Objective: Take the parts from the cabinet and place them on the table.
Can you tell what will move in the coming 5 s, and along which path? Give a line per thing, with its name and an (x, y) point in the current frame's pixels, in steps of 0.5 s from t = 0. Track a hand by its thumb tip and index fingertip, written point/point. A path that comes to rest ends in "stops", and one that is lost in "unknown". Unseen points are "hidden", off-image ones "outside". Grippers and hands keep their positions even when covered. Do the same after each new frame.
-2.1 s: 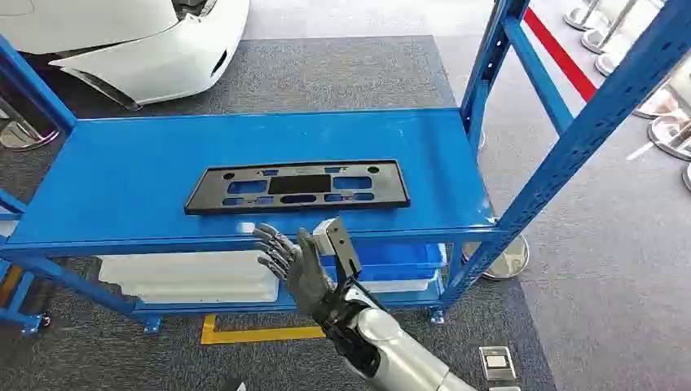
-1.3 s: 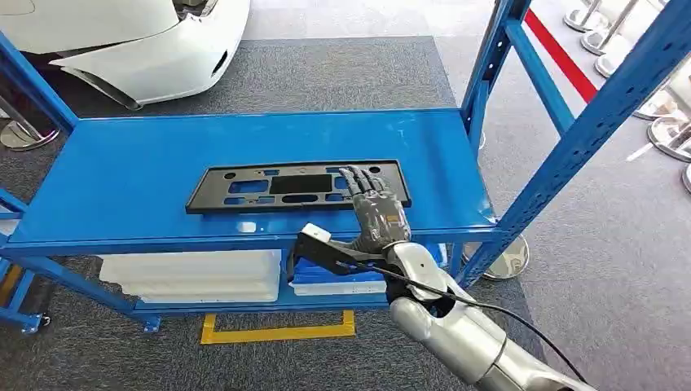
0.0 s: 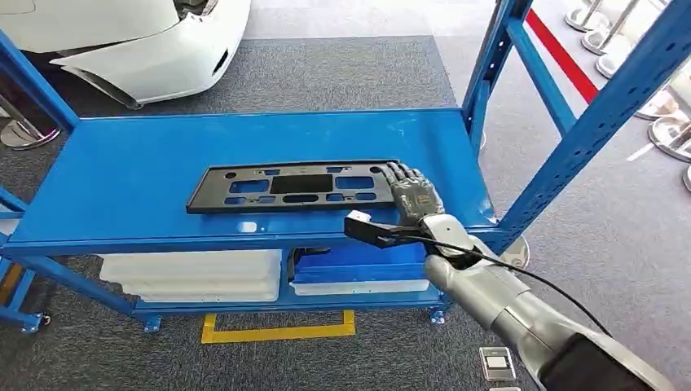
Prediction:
black license plate holder: (299, 186) (299, 186) (299, 186) (299, 186) (302, 183) (308, 179) (310, 176) (308, 174) (271, 163) (242, 153) (222, 146)
five-fingered robot hand: (394, 199)/(380, 167) (393, 197)/(379, 167) (382, 192)/(367, 161) (371, 194)/(353, 164) (369, 196)/(352, 172) (372, 195)/(362, 179) (373, 193)/(367, 183) (371, 191)/(365, 181) (345, 178)/(337, 168) (330, 170)/(320, 159) (321, 164)/(309, 154)

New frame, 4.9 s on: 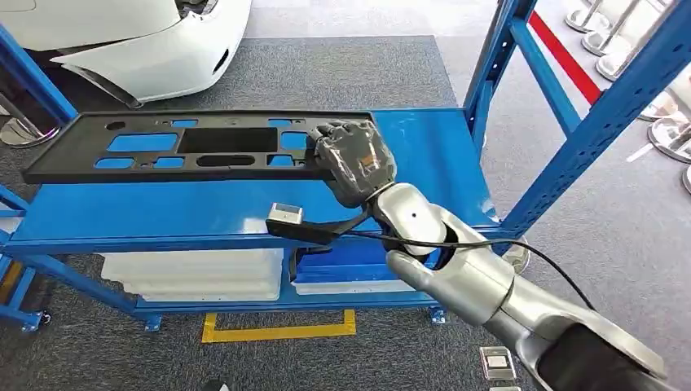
black license plate holder: (222, 146) (219, 146) (221, 148) (225, 151) (229, 154) (226, 152) (227, 145) (229, 144) (229, 144) (232, 143) (238, 142)
five-fingered robot hand: (321, 164)/(309, 153) (320, 164)/(308, 154) (322, 167)/(310, 157) (327, 173)/(314, 162) (331, 178)/(318, 167) (330, 176)/(317, 166) (330, 172)/(317, 162) (331, 170)/(318, 161) (331, 170)/(319, 160) (333, 170)/(321, 160) (338, 171)/(326, 160)

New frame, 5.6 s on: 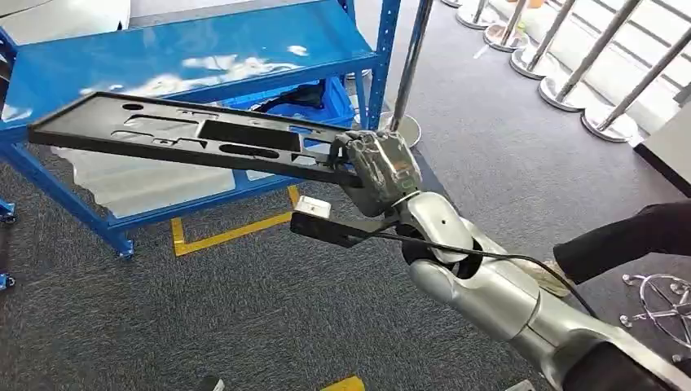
black license plate holder: (244, 142) (266, 137) (259, 138) (273, 131) (261, 132) (273, 124) (262, 110) (252, 101) (255, 100) (267, 104) (259, 117)
five-fingered robot hand: (344, 173)/(331, 161) (361, 172)/(348, 160) (353, 173)/(340, 161) (367, 168)/(354, 158) (355, 168)/(342, 157) (368, 164)/(355, 152) (363, 151)/(350, 140) (357, 143)/(344, 131) (359, 142)/(346, 131) (368, 146)/(355, 134) (361, 156)/(348, 145)
human hand on the right: outside outside outside outside (663, 195)/(660, 203) (637, 177)/(635, 184) (587, 153)/(585, 160) (544, 130)/(544, 138) (511, 117)/(511, 124) (484, 110)/(483, 117) (442, 104)/(441, 110)

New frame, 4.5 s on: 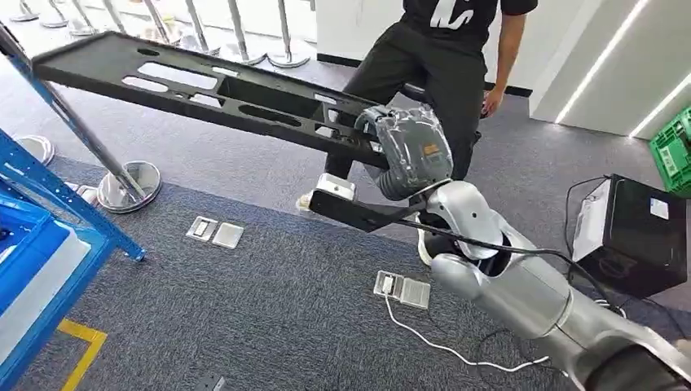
black license plate holder: (267, 104) (259, 117) (267, 122) (260, 120) (270, 116) (252, 120) (252, 119) (256, 116) (255, 108) (248, 105) (247, 105)
five-fingered robot hand: (368, 146)/(355, 134) (361, 156)/(348, 145) (366, 160)/(353, 149) (357, 161)/(344, 150) (366, 161)/(353, 150) (348, 158)/(335, 148) (351, 156)/(338, 145) (356, 153)/(343, 142) (356, 148)/(343, 137) (350, 146)/(337, 134) (350, 146)/(337, 134)
human hand on the left: outside outside outside outside outside (102, 7)/(89, 18) (51, 13)/(40, 26) (21, 17)/(11, 31) outside outside outside
human hand on the right: (484, 110)/(483, 117) (442, 104)/(441, 110) (408, 97)/(409, 105) (362, 94)/(363, 101) (341, 96)/(342, 103) (290, 95)/(294, 102) (258, 90)/(263, 97) (230, 86)/(236, 93) (197, 101)/(204, 109) (160, 130)/(168, 137) (126, 147)/(136, 152)

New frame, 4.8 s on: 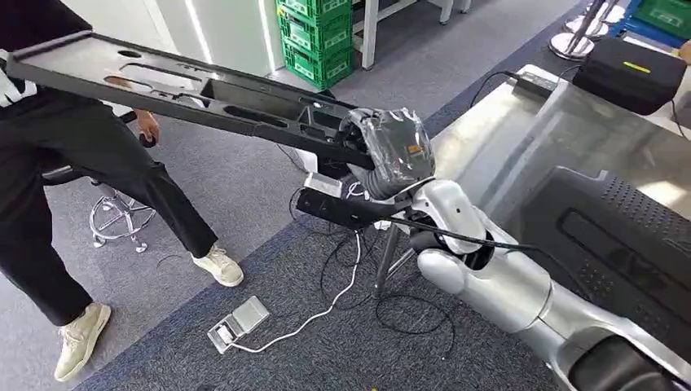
black license plate holder: (250, 106) (242, 103) (251, 103) (246, 101) (257, 102) (230, 91) (241, 90) (268, 96) (296, 102) (317, 104) (328, 98)
five-fingered robot hand: (353, 147)/(340, 135) (344, 144)/(331, 133) (351, 146)/(338, 135) (346, 144)/(333, 134) (355, 143)/(343, 133) (330, 122)/(317, 111) (328, 111)/(316, 101) (335, 112)/(325, 102) (343, 114)/(334, 104) (353, 114)/(344, 104) (366, 111)/(357, 100)
human hand on the right: (146, 136)/(155, 142) (97, 163)/(108, 167) (71, 179)/(83, 182) outside outside outside outside outside outside outside outside

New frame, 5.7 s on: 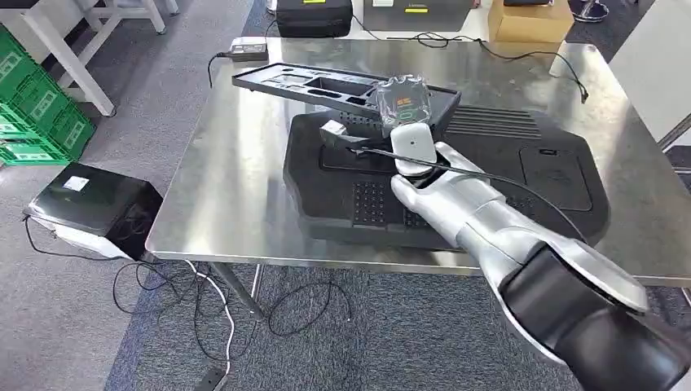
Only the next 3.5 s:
black license plate holder: (343, 91) (345, 97) (347, 110) (348, 116) (346, 117) (344, 118) (340, 121) (337, 124)
five-fingered robot hand: (384, 106)/(376, 95) (387, 112)/(378, 102) (390, 132)/(383, 121) (390, 137)/(386, 119) (386, 128)/(385, 99) (382, 118)/(385, 80) (366, 117)/(383, 69) (355, 117)/(382, 64)

